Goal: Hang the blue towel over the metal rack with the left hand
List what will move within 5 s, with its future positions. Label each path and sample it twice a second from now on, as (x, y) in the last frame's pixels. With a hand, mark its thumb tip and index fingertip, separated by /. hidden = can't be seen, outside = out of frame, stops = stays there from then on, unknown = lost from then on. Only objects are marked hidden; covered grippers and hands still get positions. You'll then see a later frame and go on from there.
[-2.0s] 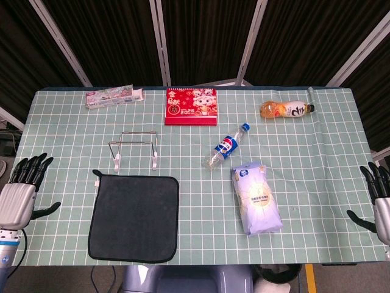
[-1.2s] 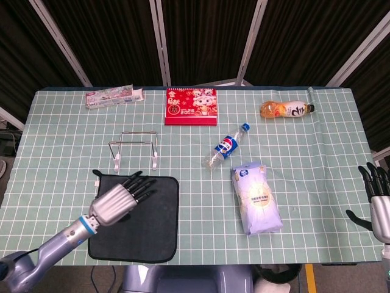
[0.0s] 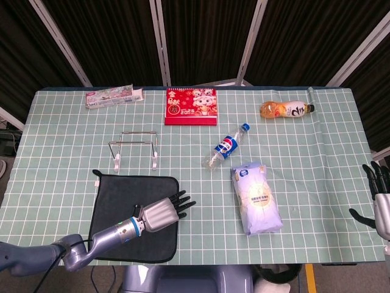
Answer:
blue and grey towel: (135, 218) (135, 218) (134, 218) (133, 218) (133, 218) (129, 218) (125, 218) (120, 218) (116, 218) stops
left robot hand: (171, 219)/(186, 214) (173, 218)/(185, 214) (174, 218)/(183, 215) (173, 217)/(181, 215) (171, 216)/(179, 214) (161, 216)/(169, 212) (144, 219)/(152, 215) (123, 217)/(131, 213) (109, 218)/(117, 214) (103, 217)/(111, 212) (99, 216)/(107, 211)

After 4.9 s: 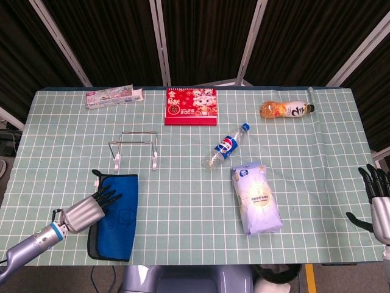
left robot hand: (100, 216)/(108, 211) (97, 216)/(105, 211) (94, 216)/(102, 211) (89, 220)/(108, 204) (85, 240)/(107, 221) (84, 251)/(98, 239) (89, 252)/(102, 241) (94, 252)/(107, 240) (92, 252)/(103, 242) (90, 252)/(101, 243) (93, 252)/(105, 243)

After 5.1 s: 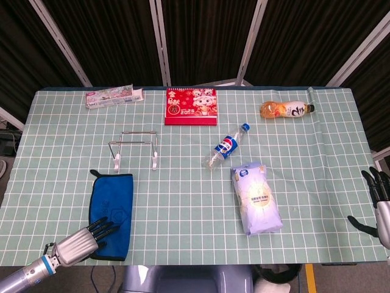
left robot hand: (93, 252)/(106, 244) (93, 252)/(105, 243) (93, 252)/(104, 244) (90, 253)/(101, 245) (84, 255)/(106, 236) (82, 241)/(106, 211) (88, 213)/(106, 176) (107, 196)/(120, 162) (121, 188)/(131, 165) (124, 184)/(132, 168) (126, 185)/(132, 173)

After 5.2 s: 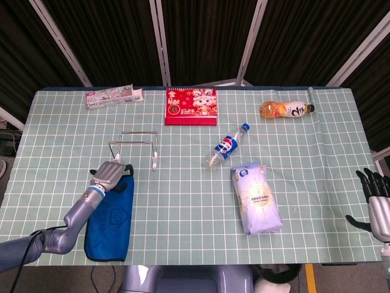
blue and grey towel: (110, 219) (110, 219) (110, 219) (110, 218) (112, 211) (114, 191) (121, 156) (130, 146) (127, 142) (128, 142) (130, 146)
left robot hand: (126, 185)/(132, 175) (127, 186)/(132, 176) (125, 186)/(127, 181) (123, 185)/(126, 181) (115, 181)/(118, 174) (103, 165)/(106, 158) (110, 144)/(113, 136) (115, 132)/(119, 125) (116, 126)/(120, 117) (125, 119)/(129, 110) (133, 121)/(136, 112)

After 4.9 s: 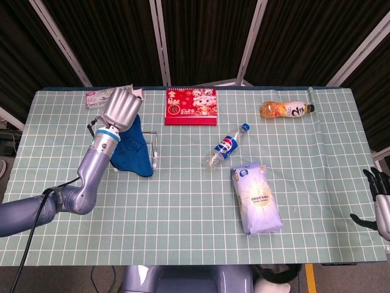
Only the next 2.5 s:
blue and grey towel: (130, 146) (130, 148) (129, 153) stops
left robot hand: (132, 120)/(136, 111) (134, 123)/(138, 115) (135, 130)/(141, 111) (132, 133)/(138, 94) (117, 136)/(112, 93) (78, 165)/(69, 116)

